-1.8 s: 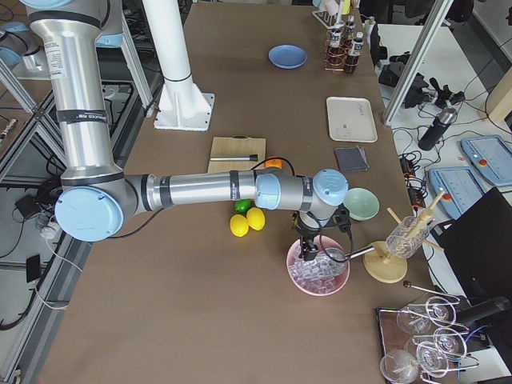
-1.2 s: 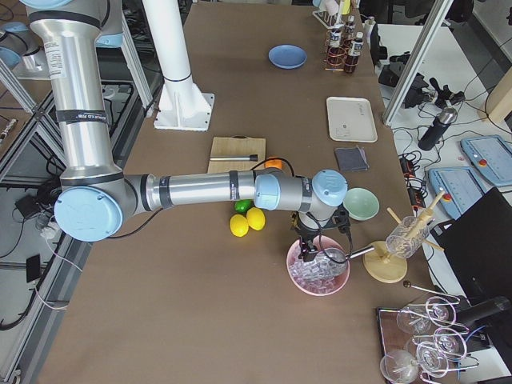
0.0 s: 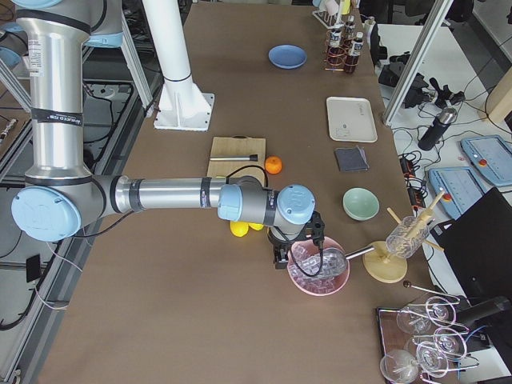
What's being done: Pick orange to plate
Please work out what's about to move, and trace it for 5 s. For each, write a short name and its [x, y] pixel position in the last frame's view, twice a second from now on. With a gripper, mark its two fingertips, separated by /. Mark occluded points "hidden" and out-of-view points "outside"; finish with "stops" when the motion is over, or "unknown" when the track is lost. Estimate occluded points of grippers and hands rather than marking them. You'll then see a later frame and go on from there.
blue plate: [287, 56] [287, 56] [287, 56] [287, 56] [287, 56] [287, 56] [287, 56] [287, 56] [289, 64] [281, 80] [264, 103]
robot's left gripper: outside outside outside outside outside/[266, 0] [277, 17]/[274, 21] [283, 41]/[281, 46] [284, 47]/[283, 49] [288, 50]/[288, 50] [280, 69]/[280, 69] [259, 91]/[259, 91]
robot's right gripper: [274, 233]/[277, 261] [271, 242]/[274, 270] [271, 242]/[274, 270] [270, 243]/[273, 271] [272, 238]/[275, 267] [275, 225]/[280, 253] [275, 220]/[281, 247] [275, 218]/[281, 245] [284, 204]/[289, 230] [297, 175]/[297, 198] [289, 158]/[288, 177]

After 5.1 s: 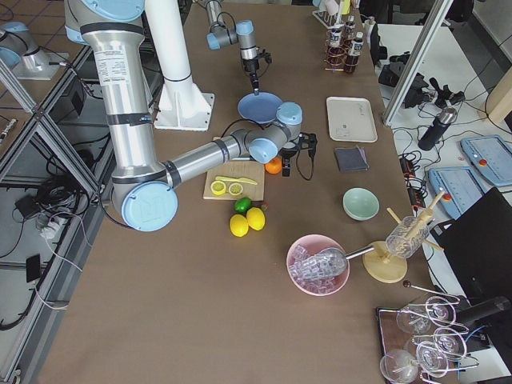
orange: [273, 165] [273, 165] [273, 165] [273, 165] [273, 162] [274, 156] [265, 131] [257, 110] [254, 110] stops
robot's left gripper: [255, 94]/[255, 94] [249, 98]/[249, 98] [250, 97]/[250, 98] [249, 96]/[251, 99] [249, 94]/[251, 98] [252, 92]/[254, 96] [268, 72]/[270, 77] [277, 57]/[277, 63] [277, 56]/[278, 62] stops
robot's right gripper: [286, 157]/[286, 175] [281, 156]/[281, 173] [278, 154]/[278, 171] [276, 157]/[276, 173] [273, 156]/[273, 172] [274, 151]/[274, 164] [272, 119]/[271, 131] [258, 105]/[257, 116] [255, 106]/[253, 117] [254, 107]/[252, 117] [264, 103]/[262, 117]

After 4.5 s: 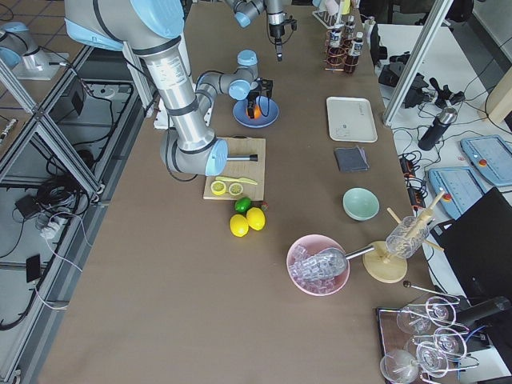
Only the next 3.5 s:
robot's left gripper: [277, 56]/[278, 61] [278, 52]/[279, 57] [283, 28]/[282, 32] [276, 11]/[273, 15] [272, 6]/[269, 11] [272, 6]/[269, 11] [274, 3]/[272, 8] outside/[277, 1]
robot's right gripper: [254, 106]/[252, 117] [266, 104]/[264, 118] [290, 138]/[293, 156] [294, 205]/[301, 228] [289, 243]/[297, 269] [289, 247]/[297, 273] stops

